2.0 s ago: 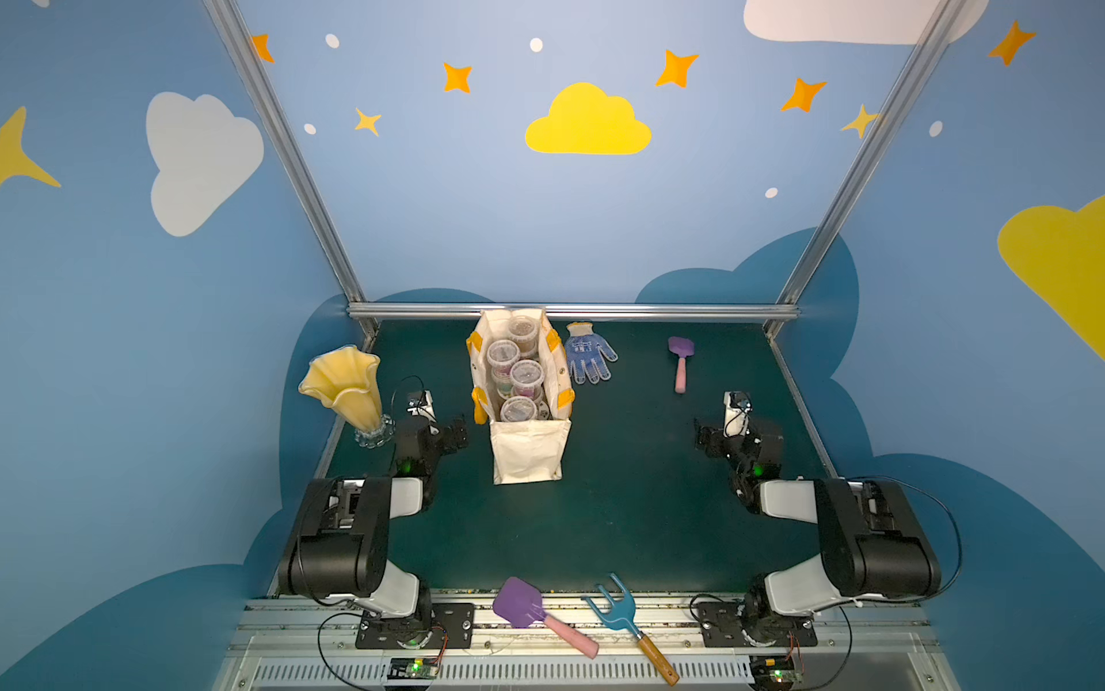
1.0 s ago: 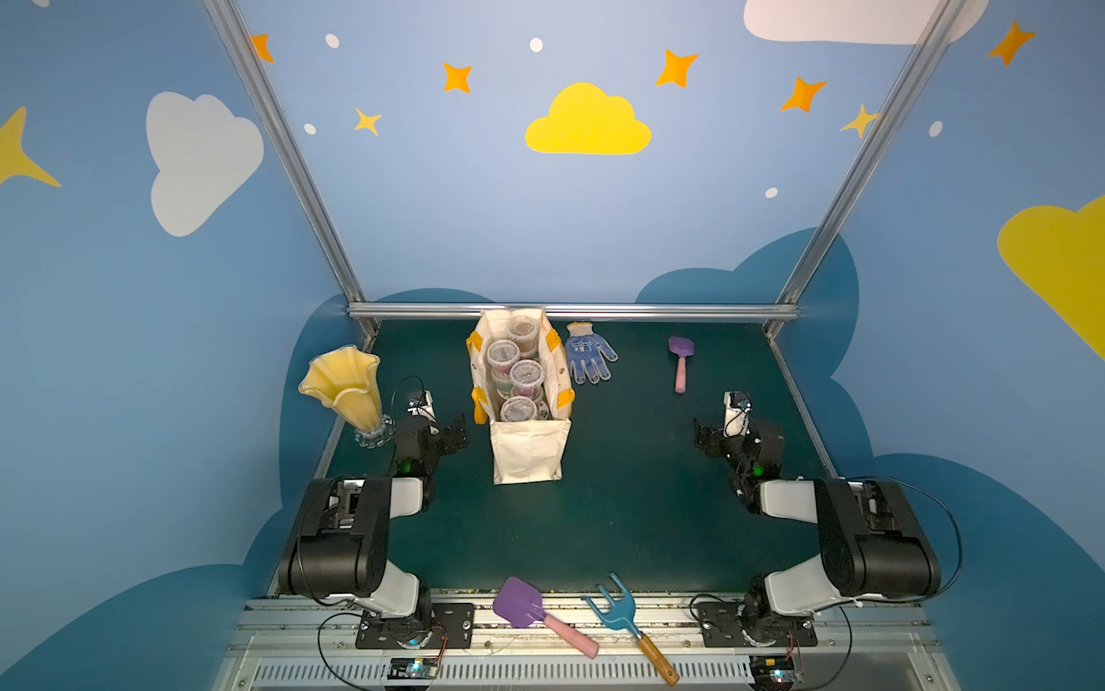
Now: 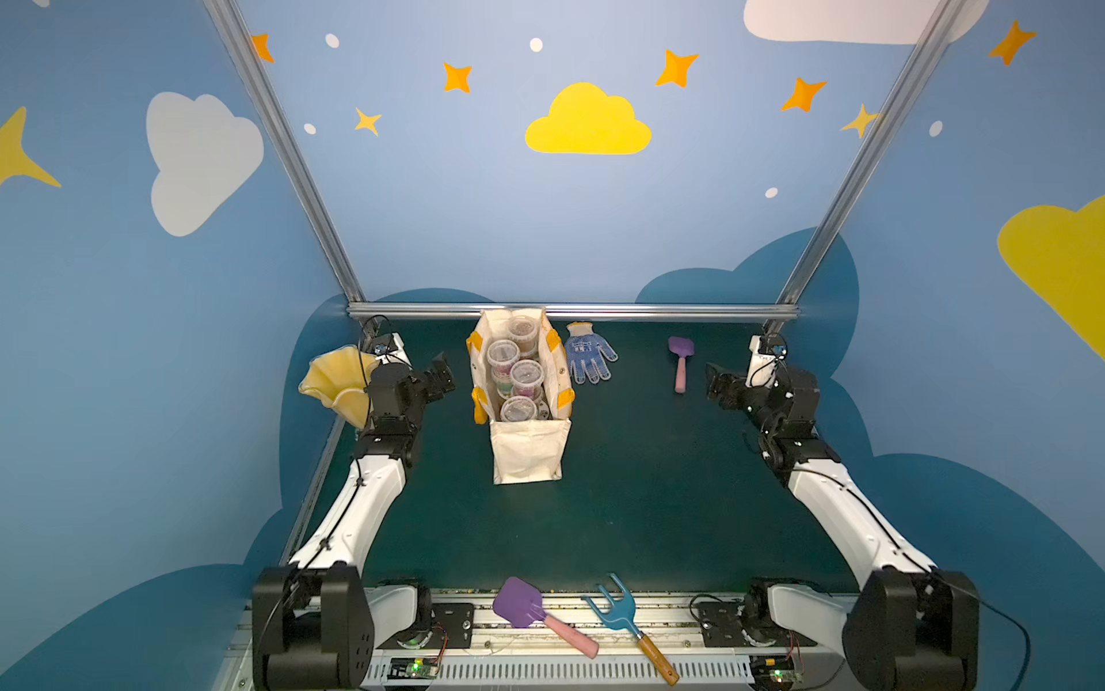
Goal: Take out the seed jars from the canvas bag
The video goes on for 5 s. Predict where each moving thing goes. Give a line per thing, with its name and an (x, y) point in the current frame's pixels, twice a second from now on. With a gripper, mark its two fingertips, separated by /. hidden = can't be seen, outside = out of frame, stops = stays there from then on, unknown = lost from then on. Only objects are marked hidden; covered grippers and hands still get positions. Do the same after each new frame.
clear jar of brown seeds: (523, 335) (523, 335) (523, 335) (523, 336) (523, 337) (523, 338) (524, 339) (524, 339) (525, 339) (525, 330) (548, 309)
left gripper: (444, 356)/(452, 384) (457, 365)/(464, 388) (470, 373)/(475, 393) (479, 382)/(482, 394) (480, 385)/(482, 392) (483, 387)/(484, 394) stops
right gripper: (710, 365)/(708, 392) (661, 370)/(662, 396) (613, 375)/(616, 400) (550, 370)/(563, 393) (514, 344)/(526, 367) (509, 336)/(518, 357) (509, 334)/(517, 354) (509, 332)/(517, 352) (510, 330)/(516, 351) (510, 323)/(518, 344) (532, 306)/(543, 330)

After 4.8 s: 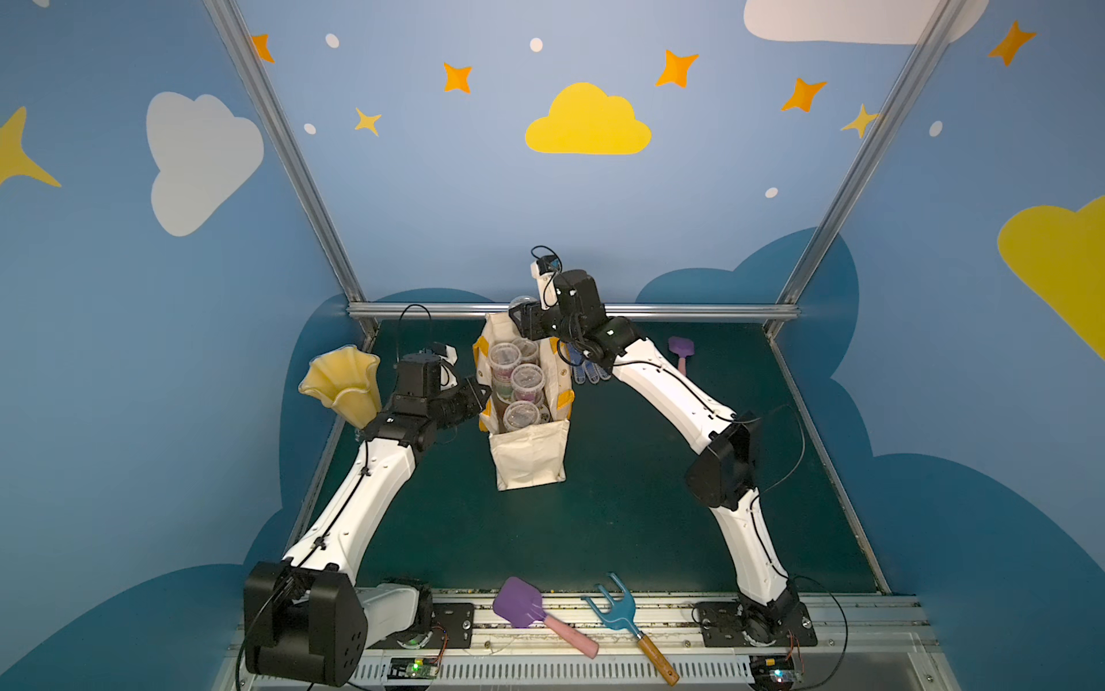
clear jar of brown seeds: (525, 316) (582, 299) (608, 365) (605, 388) (596, 400) (589, 410) stops
right gripper: (509, 313)/(520, 335) (566, 297)/(578, 323) (595, 359)/(601, 382) (594, 378)/(599, 400) (586, 386)/(590, 407) (572, 389)/(577, 410) (533, 375)/(547, 396) (504, 367)/(523, 387) (492, 368)/(511, 387) stops

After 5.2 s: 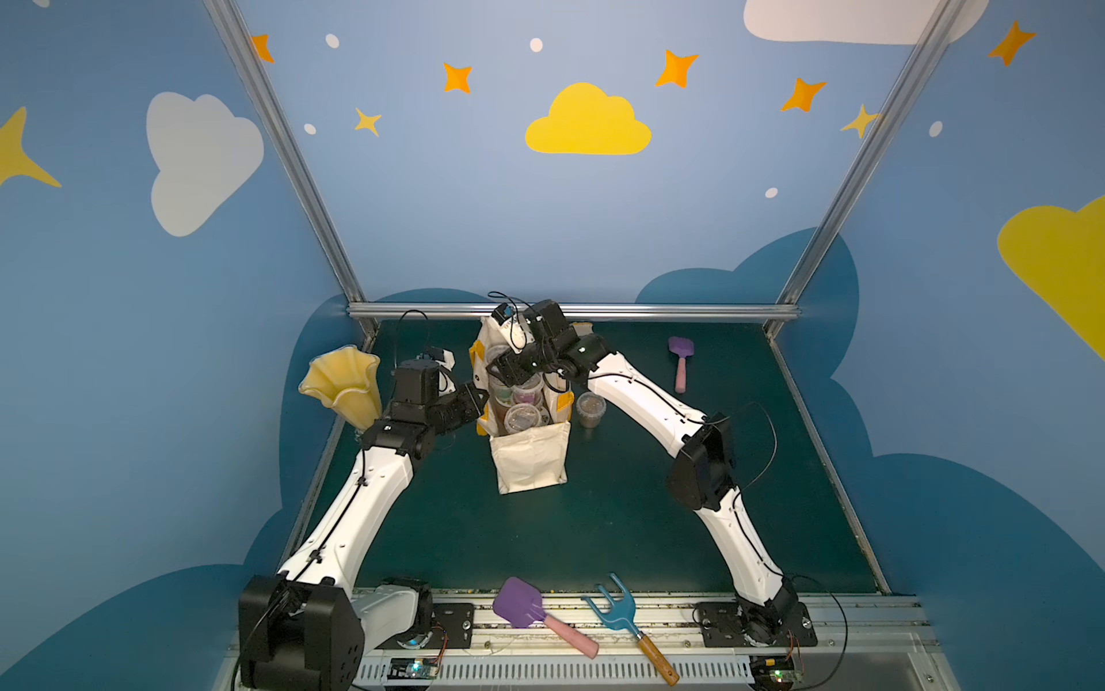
clear seed jar with pink label: (501, 363) (503, 357) (515, 344) (556, 331) (609, 349) (630, 387) (628, 403) (627, 404) (628, 404) (628, 404) hidden
right gripper: (487, 366)/(504, 384) (489, 360)/(506, 378) (502, 346)/(519, 365) (542, 334)/(558, 357) (595, 350)/(607, 374) (618, 384)/(623, 406) (618, 392)/(620, 416) (615, 390)/(616, 416) (570, 356)/(582, 385) (524, 390)/(541, 413) (513, 385)/(528, 408)

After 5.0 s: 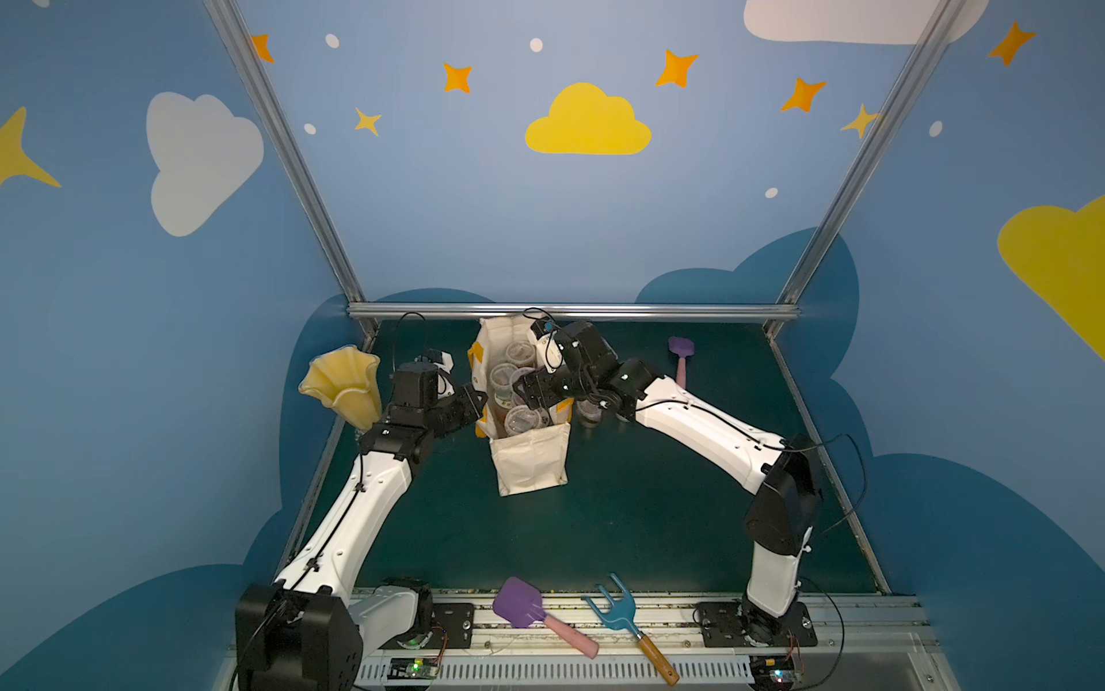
clear seed jar with pink label: (527, 387) (527, 387) (525, 387) (527, 383) (538, 366) (563, 330) (634, 344) (665, 368) (664, 387) (661, 397) (663, 399)
right gripper: (513, 385)/(528, 408) (509, 384)/(525, 406) (508, 385)/(521, 406) (510, 382)/(524, 403) (521, 365)/(536, 387) (546, 329)/(563, 354) (620, 338)/(627, 362) (652, 359)/(655, 383) (653, 373)/(653, 397) (649, 378)/(649, 404) (649, 378)/(651, 408)

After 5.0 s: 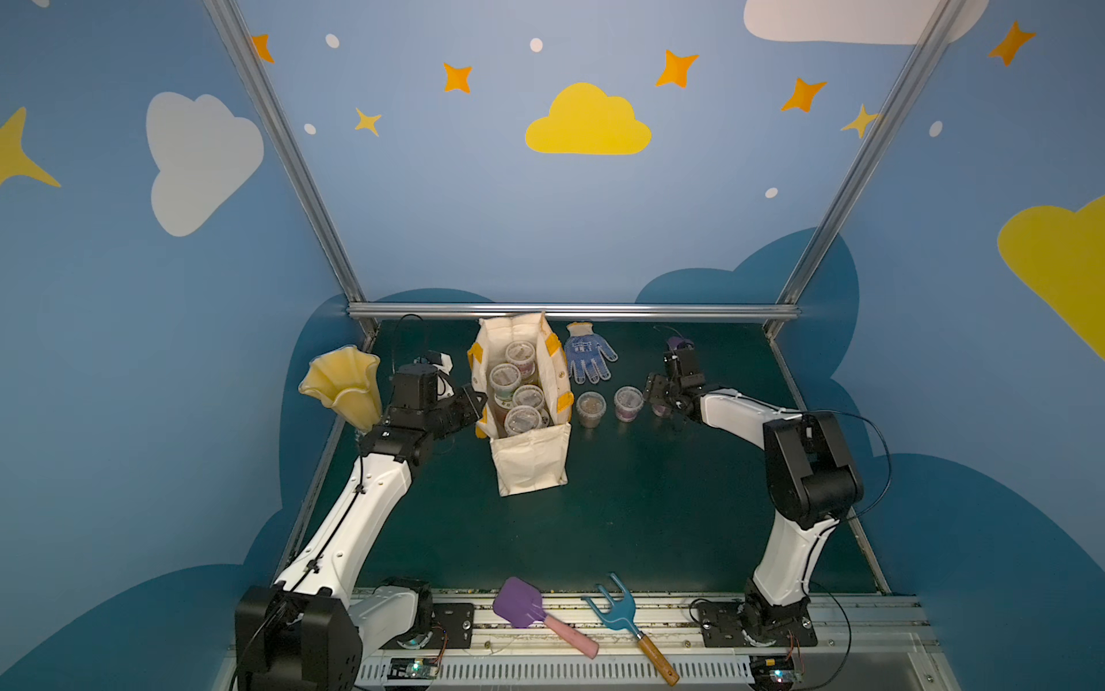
clear seed jar with yellow label: (523, 423) (523, 423) (523, 423) (523, 423) (523, 423) (523, 423) (521, 425) (520, 423) (528, 408) (552, 370) (635, 354)
right gripper: (649, 378)/(651, 408) (656, 352)/(653, 380) (544, 358)/(568, 389) (514, 416)/(535, 439) (507, 422)/(527, 444) (504, 422)/(521, 446) (502, 422)/(519, 446) (501, 420)/(518, 444) (511, 404)/(528, 428) (532, 365)/(551, 390) (620, 349)/(628, 375)

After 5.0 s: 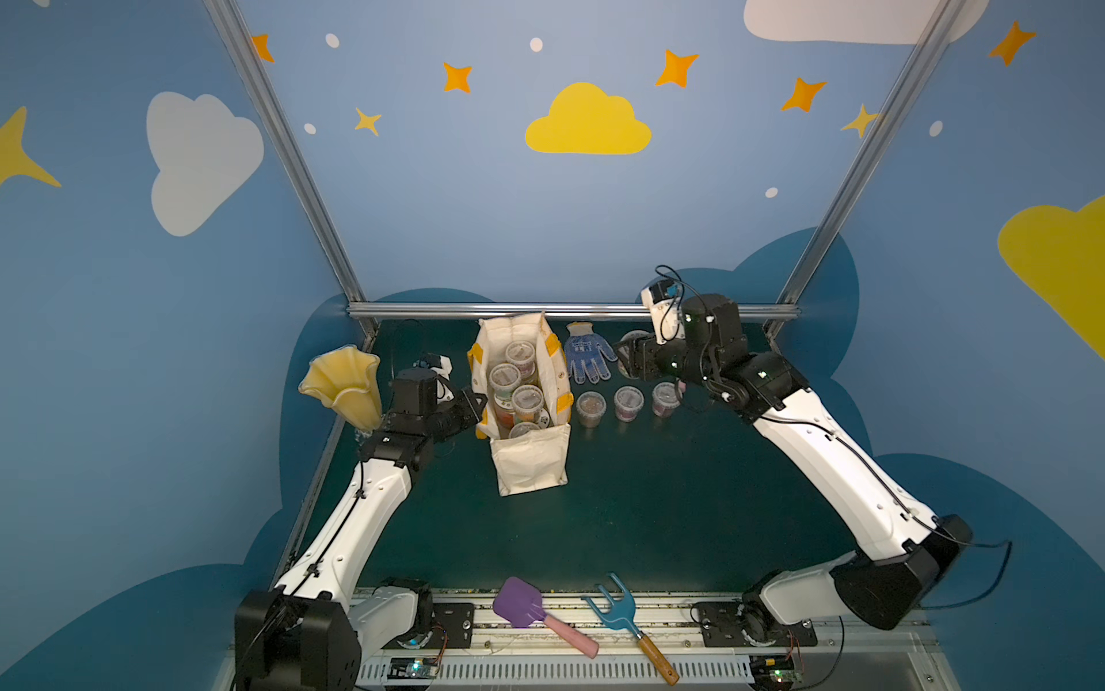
clear seed jar with yellow label: (635, 354) (692, 390) (704, 397) (708, 403) (703, 409) (704, 411) (704, 411) (704, 411) (704, 411) hidden hidden
right gripper: (620, 349)/(628, 375) (680, 375)/(680, 401) (696, 380)/(694, 404) (701, 382)/(696, 404) (697, 389)/(692, 411) (696, 378)/(691, 404) (610, 333)/(618, 363) (557, 384)/(569, 401) (556, 394)/(564, 405) (548, 406)/(553, 413) (551, 406)/(556, 413)

